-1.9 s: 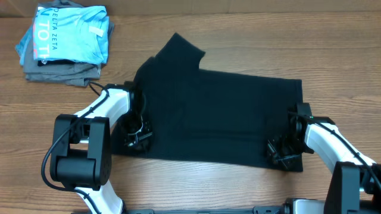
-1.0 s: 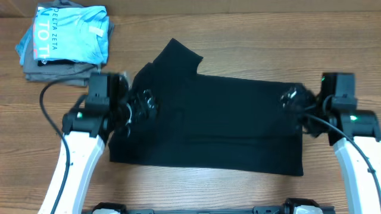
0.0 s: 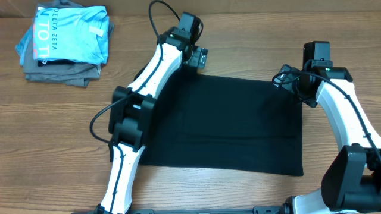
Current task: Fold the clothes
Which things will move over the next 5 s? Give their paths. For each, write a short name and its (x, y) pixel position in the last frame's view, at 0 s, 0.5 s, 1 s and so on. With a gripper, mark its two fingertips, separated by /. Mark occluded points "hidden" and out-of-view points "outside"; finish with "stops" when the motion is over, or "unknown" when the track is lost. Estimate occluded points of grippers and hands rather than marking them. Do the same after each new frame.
black t-shirt: (207, 118) (207, 118) (207, 118) (207, 118) (207, 118) (207, 118) (207, 118) (207, 124) (207, 130) (206, 134) (206, 137)
robot's left gripper: (175, 54)/(200, 58) (182, 56)/(204, 62) (187, 57)/(199, 60) (192, 59)/(193, 59) (192, 60)/(192, 60) (192, 59)/(192, 59) (182, 58)/(182, 58) (170, 69)/(170, 69) (168, 85)/(168, 85) (157, 94)/(157, 94) (145, 121)/(152, 122)
robot's right gripper: (278, 82)/(303, 96) (279, 82)/(304, 96) (280, 78)/(304, 92) (283, 75)/(301, 86) (289, 82)/(305, 92) (296, 89)/(297, 89) (300, 95)/(300, 95) (306, 104)/(306, 104) (305, 122)/(305, 122) (306, 122)/(306, 122) (299, 135)/(299, 135)

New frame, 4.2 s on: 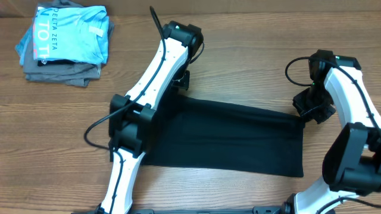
black t-shirt: (207, 133) (206, 135) (205, 138) (205, 140) (205, 140) (204, 140) stops
robot's left gripper: (164, 92)/(164, 92) (153, 109)/(153, 109) (131, 121)/(159, 127) (140, 113)/(168, 117) (148, 112)/(169, 115) (149, 117)/(152, 118) (147, 122)/(148, 122) (145, 110)/(167, 110) (150, 109)/(167, 109) (153, 112)/(153, 112) (135, 125)/(135, 125)
robot's right gripper: (306, 122)/(306, 122) (301, 125)/(301, 125) (293, 132)/(306, 142) (287, 128)/(313, 146) stops

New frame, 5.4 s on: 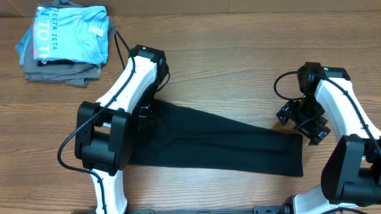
robot's left gripper: (117, 126)/(137, 128) (123, 118)/(146, 120) (124, 110)/(146, 113) (137, 116)/(155, 119) (143, 120)/(147, 121) (135, 111)/(145, 113) (138, 117)/(145, 118) (136, 130)/(136, 130) (121, 130)/(121, 130) (108, 133)/(137, 130) (142, 119)/(142, 119)
robot's right gripper: (285, 126)/(310, 145) (283, 125)/(308, 143) (283, 124)/(308, 142) (282, 123)/(308, 141) (282, 123)/(308, 141) (282, 122)/(308, 140) (282, 122)/(308, 140) (282, 123)/(308, 141) (281, 123)/(306, 141) (279, 124)/(304, 141) (274, 137)/(274, 137)

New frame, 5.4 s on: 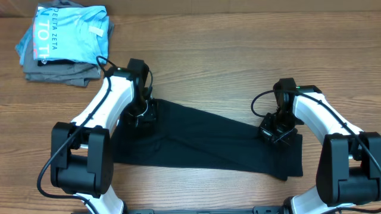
black t-shirt: (200, 137) (200, 137) (195, 134) (190, 132) (192, 133) (192, 133) (188, 133) (185, 133) (174, 133) stops
robot's left gripper: (149, 126)/(149, 126) (145, 124)/(145, 124) (135, 125)/(135, 125) (114, 129)/(114, 129) (92, 128)/(92, 128) (119, 114)/(119, 114) (140, 126)/(140, 126) (128, 129)/(128, 129) (113, 129)/(113, 129) (98, 114)/(112, 106) (101, 115)/(127, 101)
robot's right gripper: (266, 143)/(266, 143) (267, 149)/(267, 149) (267, 146)/(267, 147) (261, 129)/(266, 132) (266, 115)/(274, 120) (275, 113)/(281, 115) (267, 135)/(271, 138) (262, 132)/(267, 135) (254, 127)/(259, 130) (277, 98)/(303, 113) (262, 117)/(286, 128)

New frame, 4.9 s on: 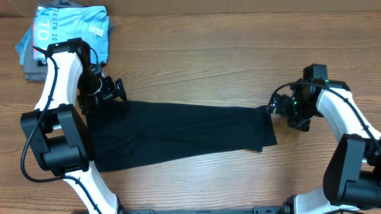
black t-shirt: (173, 133) (173, 133) (174, 133) (181, 132) (190, 130) (181, 132) (175, 132) stops
robot's right gripper: (264, 113)/(288, 125) (255, 122)/(276, 133) (259, 134)/(259, 134) (277, 135)/(277, 135) (274, 122)/(274, 122) (232, 122)/(232, 122) (213, 128)/(213, 128) (200, 130)/(201, 130) (193, 129)/(203, 132) (220, 125)/(223, 126) (226, 139)/(226, 139)

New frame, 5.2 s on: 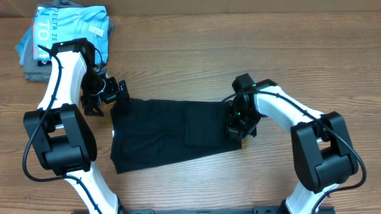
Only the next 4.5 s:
black t-shirt: (173, 133) (173, 133) (173, 133) (173, 133) (173, 133) (173, 133) (173, 133) (173, 132) (177, 132) (182, 132)
robot's left gripper: (104, 116)/(129, 103) (104, 116)/(129, 103) (104, 116)/(129, 103) (104, 116)/(130, 103) (104, 115)/(130, 103) (105, 117)/(131, 105) (106, 114)/(131, 104) (102, 128)/(125, 115) (112, 134)/(132, 123) (140, 132)/(144, 131)
robot's right gripper: (228, 139)/(228, 139) (234, 104)/(236, 105) (230, 110)/(230, 110) (240, 108)/(240, 108) (241, 134)/(241, 134) (240, 147)/(240, 147) (245, 131)/(264, 139) (243, 128)/(271, 137) stops

